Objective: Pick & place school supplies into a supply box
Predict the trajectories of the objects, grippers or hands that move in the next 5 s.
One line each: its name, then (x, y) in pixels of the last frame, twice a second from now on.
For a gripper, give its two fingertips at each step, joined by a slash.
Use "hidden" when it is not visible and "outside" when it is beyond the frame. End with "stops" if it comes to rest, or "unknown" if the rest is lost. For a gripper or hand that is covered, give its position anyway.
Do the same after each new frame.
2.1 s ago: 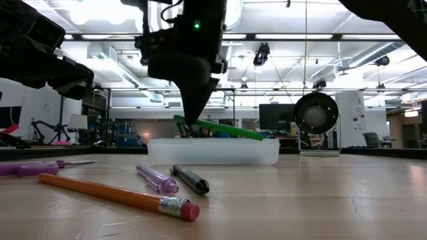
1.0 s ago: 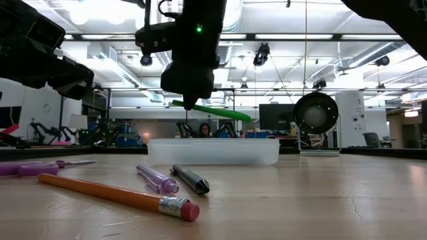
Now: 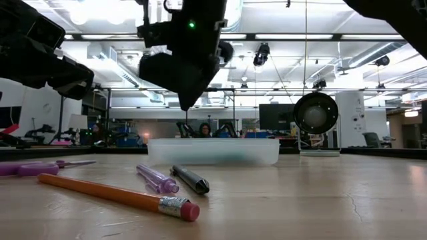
black pen: (189, 179) (189, 179) (189, 179) (189, 179) (189, 179) (189, 179) (192, 179) (200, 178) (209, 176) (218, 174) (221, 164)
robot's right gripper: (186, 109)/(190, 106) (183, 129)/(194, 130) (117, 107)/(127, 112) (166, 123)/(179, 126) (182, 150)/(193, 151) (183, 150)/(194, 151) (179, 175)/(192, 175) (195, 187)/(206, 187) (213, 189)/(221, 188) (217, 189)/(221, 186) (225, 188)/(225, 187)

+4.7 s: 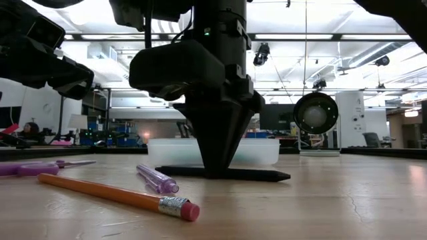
black pen: (222, 173) (220, 157) (218, 141) (216, 127) (216, 120) (217, 137) (216, 152) (213, 159) stops
robot's right gripper: (222, 190)/(224, 189) (225, 173)/(225, 173) (224, 142)/(224, 142) (215, 122)/(215, 122) (218, 121)/(218, 121) (224, 130)/(224, 130) (222, 133)/(221, 128) (215, 128)/(215, 124) (211, 125)/(212, 120) (197, 81)/(198, 83) (258, 65)/(257, 67)

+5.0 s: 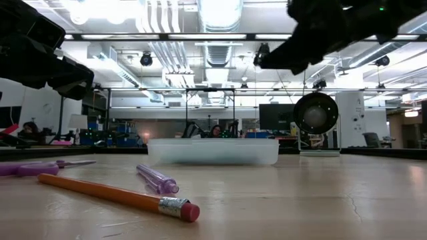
robot's left gripper: (83, 92)/(72, 89) (83, 92)/(72, 89) (83, 93)/(72, 89) (83, 93)/(72, 89) (83, 93)/(72, 89) (83, 96)/(72, 93) (83, 96)/(72, 93) (83, 96)/(72, 93) (89, 71)/(78, 66) (92, 44)/(82, 37) (93, 48)/(82, 43)
robot's right gripper: (258, 65)/(257, 67) (276, 54)/(275, 57) (305, 41)/(303, 44) (328, 13)/(325, 19) (341, 9)/(337, 13) (342, 28)/(338, 32) (344, 55)/(340, 57) stops

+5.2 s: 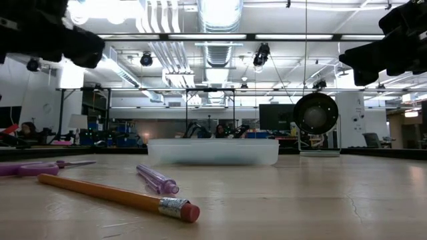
orange pencil: (118, 195) (118, 195) (118, 195) (118, 195) (118, 195) (118, 195) (118, 195) (118, 195) (116, 195) (111, 196) (106, 195)
robot's left gripper: (101, 59)/(91, 57) (108, 80)/(98, 78) (118, 111)/(112, 110) (151, 96)/(140, 93) (124, 116)/(113, 116) (109, 128)/(92, 128) (120, 139)/(95, 140) (117, 156)/(81, 158) (92, 194)/(55, 203) (85, 199)/(50, 209) (70, 204)/(64, 206)

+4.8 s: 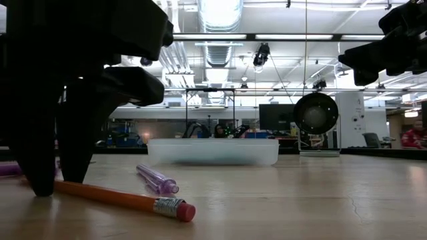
orange pencil: (108, 196) (103, 193) (103, 193) (105, 190) (115, 177) (142, 146) (170, 115) (195, 91) (207, 83) (209, 98) (212, 111)
robot's left gripper: (77, 202)/(56, 207) (69, 205)/(67, 206) (73, 201)/(71, 201) (76, 193)/(74, 193) (80, 179)/(79, 179) (102, 137)/(100, 137) (144, 114)/(143, 114) (176, 98)/(175, 98) (196, 83)/(196, 84) (192, 103)/(192, 103) (200, 115)/(200, 116)

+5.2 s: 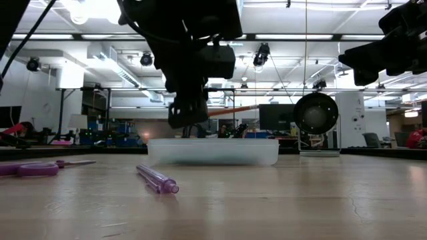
orange pencil: (213, 113) (213, 130) (215, 158) stops
translucent purple pen: (157, 179) (157, 179) (157, 179) (157, 179) (157, 179) (157, 179) (157, 179) (157, 179) (157, 179) (163, 178) (172, 178)
robot's left gripper: (203, 116)/(203, 116) (203, 117)/(203, 119) (203, 119)/(203, 122) (210, 110)/(211, 113) (213, 124)/(212, 127) (183, 140)/(176, 141) (159, 145)/(149, 146) (167, 148)/(147, 150) (162, 165)/(142, 169) (162, 180)/(143, 185) (155, 183)/(151, 184)

